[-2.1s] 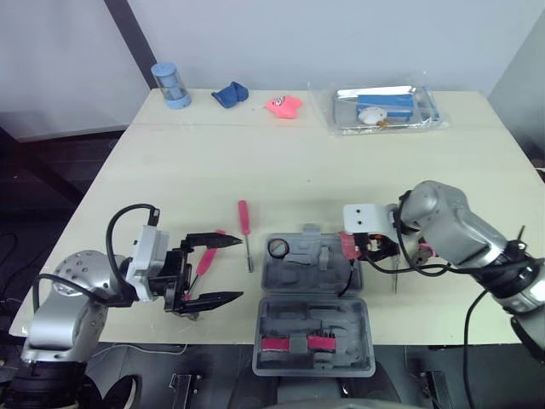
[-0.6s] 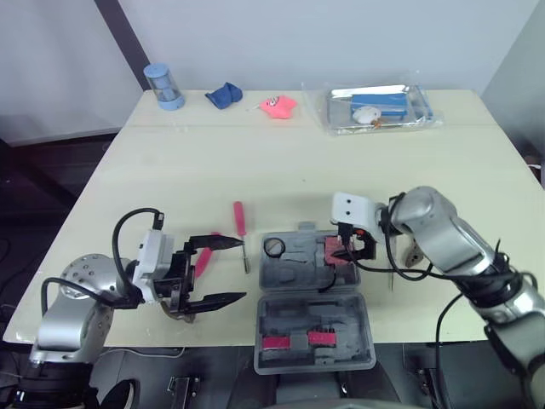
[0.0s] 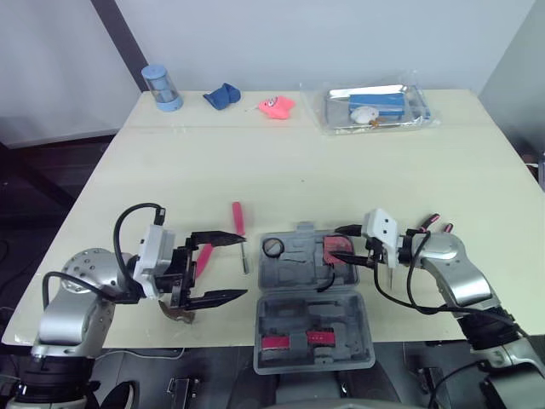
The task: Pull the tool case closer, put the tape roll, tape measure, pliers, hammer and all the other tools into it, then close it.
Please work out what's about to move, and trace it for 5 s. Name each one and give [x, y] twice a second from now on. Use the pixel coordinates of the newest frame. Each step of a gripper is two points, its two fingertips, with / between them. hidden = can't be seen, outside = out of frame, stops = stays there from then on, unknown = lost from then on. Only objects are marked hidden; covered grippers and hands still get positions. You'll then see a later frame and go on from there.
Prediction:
left gripper: [248, 239]/[249, 291] [248, 238]/[249, 289] [249, 236]/[250, 287] [249, 236]/[250, 287] [238, 232]/[245, 278] [149, 233]/[173, 254] [165, 230]/[186, 256] [181, 227]/[200, 258] [197, 225]/[213, 261] [248, 220]/[251, 269] [265, 220]/[264, 276]
right gripper: [334, 230]/[329, 253] [334, 233]/[329, 253] [335, 237]/[330, 254] [332, 239]/[330, 256] [339, 233]/[335, 250] [428, 242]/[416, 254] [435, 241]/[415, 251] [441, 240]/[414, 248] [447, 239]/[413, 245] [438, 248]/[408, 250] [431, 251]/[408, 252]

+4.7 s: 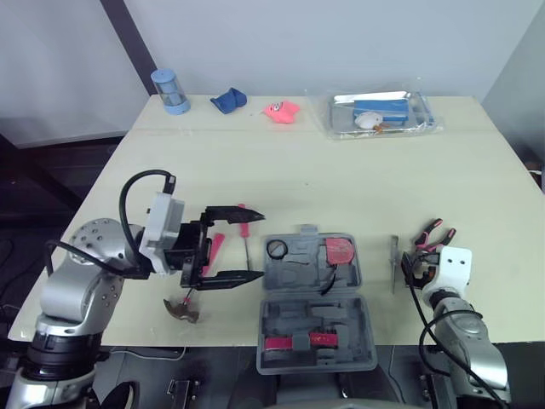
pink and black pliers: [430, 245] [429, 244] [428, 242] [427, 239] [423, 239] [386, 225] [325, 256] [304, 274] [303, 265] [300, 269] [296, 271]
left gripper: [266, 217]/[265, 273] [264, 222]/[263, 278] [264, 222]/[263, 278] [264, 222]/[263, 277] [263, 223]/[261, 278] [254, 224]/[250, 279] [227, 234]/[222, 285] [210, 249]/[206, 300] stops
right gripper: [432, 251]/[404, 253] [430, 251]/[410, 251] [431, 250]/[413, 251] [434, 251]/[422, 252] [432, 249]/[421, 252] [403, 230]/[398, 241] [347, 250]/[345, 263] [324, 265]/[323, 276] [324, 258]/[323, 269] [319, 261]/[318, 272] [313, 263]/[312, 275]

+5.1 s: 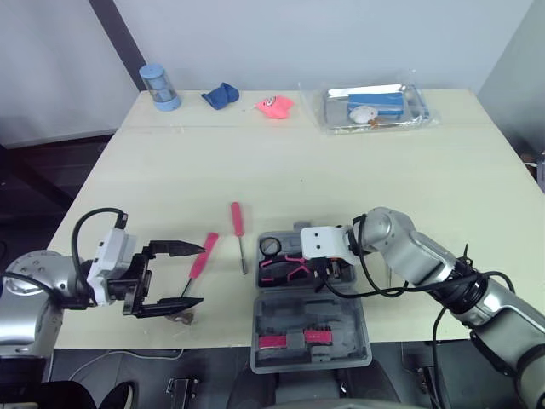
left gripper: [207, 250]/[204, 299] [208, 247]/[206, 297] [208, 247]/[207, 295] [210, 251]/[208, 299] [215, 259]/[215, 304] [220, 271]/[221, 299] [174, 278]/[174, 281] [102, 274]/[102, 277] [173, 269]/[173, 272] [235, 285]/[235, 287] [248, 292]/[248, 295]
right gripper: [312, 263]/[311, 275] [309, 262]/[308, 276] [297, 257]/[301, 269] [301, 257]/[303, 265] [316, 259]/[317, 263] [353, 262]/[353, 265] [431, 272]/[431, 275] [525, 282]/[524, 285] [439, 271]/[439, 273] [370, 285]/[370, 288] [362, 287]/[362, 290]

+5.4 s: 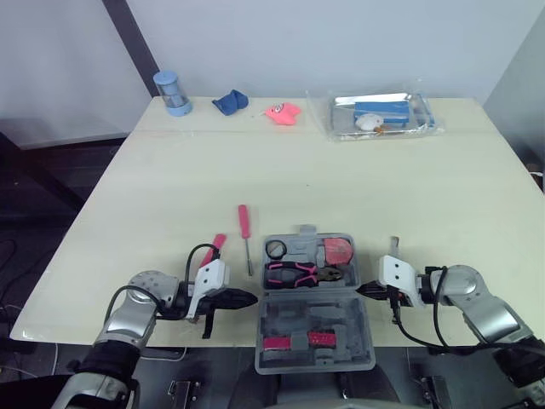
grey tool case: [313, 303] [314, 303] [314, 302] [316, 297] [318, 284] [318, 275] [318, 270] stops
pink tape measure: [338, 251] [338, 250] [340, 249] [343, 247] [346, 237] [347, 232] [347, 228] [344, 225] stops
pink and black pliers: [303, 274] [303, 274] [304, 273] [307, 269] [310, 257] [311, 249] [311, 245] stops
black tape roll: [276, 249] [276, 249] [277, 247] [281, 243] [285, 233] [287, 225] [288, 221] [286, 220] stops
left gripper: [258, 298]/[258, 301] [266, 294]/[266, 297] [270, 291]/[270, 293] [273, 285]/[273, 287] [277, 272]/[277, 274] [279, 262]/[279, 264] [279, 257]/[279, 259] [279, 257]/[279, 259] [274, 254]/[274, 255] [264, 244]/[264, 247] [254, 235]/[254, 238]
right gripper: [356, 289]/[356, 291] [355, 289]/[355, 291] [354, 289]/[354, 291] [356, 287]/[356, 289] [358, 275]/[358, 276] [357, 268]/[357, 270] [357, 264]/[357, 266] [356, 259]/[356, 262] [359, 255]/[359, 258] [369, 251]/[369, 254] [379, 248]/[379, 250]

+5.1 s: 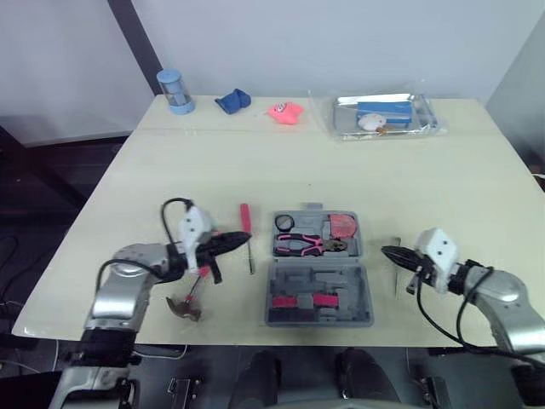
clear tester screwdriver: [394, 264] [394, 264] [394, 264] [394, 264] [394, 264] [397, 263] [404, 261] [391, 261] [346, 261] [317, 269] [305, 272]
left gripper: [252, 233]/[252, 236] [212, 236]/[221, 244] [171, 238]/[191, 251] [131, 240]/[160, 259] [202, 240]/[211, 280] [245, 242]/[241, 296] [247, 245]/[241, 299] [241, 241]/[235, 296] [227, 236]/[221, 290] [216, 245]/[209, 297] [209, 248]/[203, 299]
right gripper: [381, 247]/[381, 250] [413, 254]/[402, 258] [445, 260]/[423, 267] [476, 267]/[444, 276] [438, 261]/[405, 267] [410, 259]/[388, 262] [407, 261]/[402, 262] [393, 260]/[389, 263] [347, 257]/[345, 266] [316, 266]/[316, 272] [303, 269]/[302, 275]

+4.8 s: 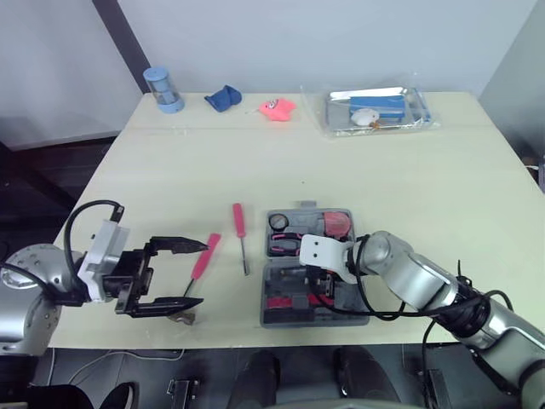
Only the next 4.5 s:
clear tester screwdriver: [309, 273] [299, 270] stops
left gripper: [210, 248]/[204, 300] [208, 247]/[202, 298] [209, 249]/[204, 301] [207, 246]/[204, 296] [204, 244]/[203, 292] [180, 252]/[185, 292] [122, 278]/[142, 300] [65, 304]/[98, 308] [108, 291]/[141, 298] [151, 278]/[183, 288]
right gripper: [307, 270]/[306, 275] [297, 268]/[296, 273] [298, 265]/[297, 271] [299, 261]/[298, 266] [300, 256]/[299, 262] [338, 259]/[332, 264] [431, 270]/[411, 276] [525, 282]/[490, 288] [473, 265]/[450, 287] [422, 249]/[410, 286]

